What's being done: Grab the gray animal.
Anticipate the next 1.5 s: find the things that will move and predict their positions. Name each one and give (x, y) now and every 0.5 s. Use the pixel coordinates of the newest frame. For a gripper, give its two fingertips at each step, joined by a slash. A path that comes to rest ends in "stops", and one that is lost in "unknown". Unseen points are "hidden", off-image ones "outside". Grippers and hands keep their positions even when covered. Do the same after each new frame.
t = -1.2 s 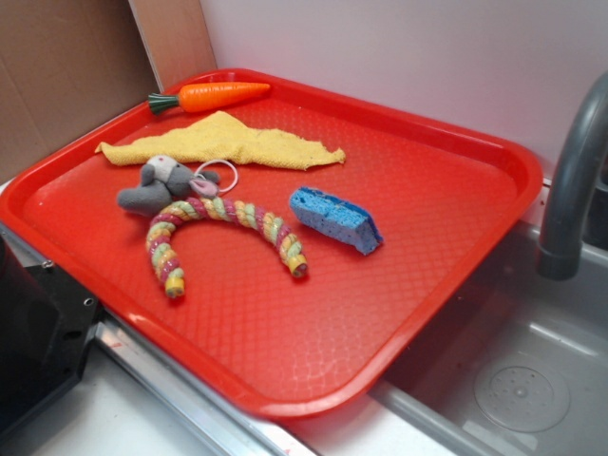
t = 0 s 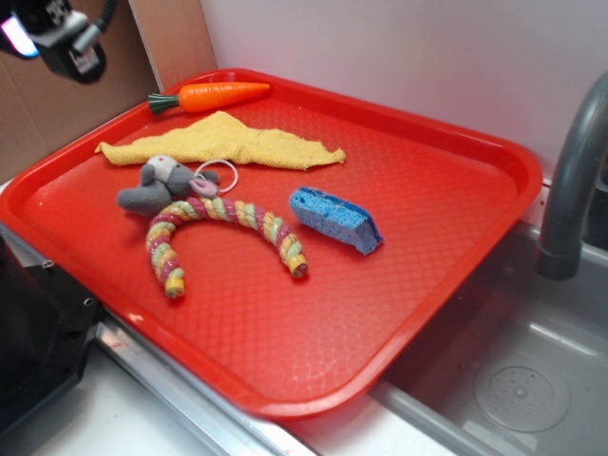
robot's right gripper: (52, 61)/(102, 78) (124, 130)/(159, 151) (163, 182)/(193, 207) (166, 195)/(187, 214)

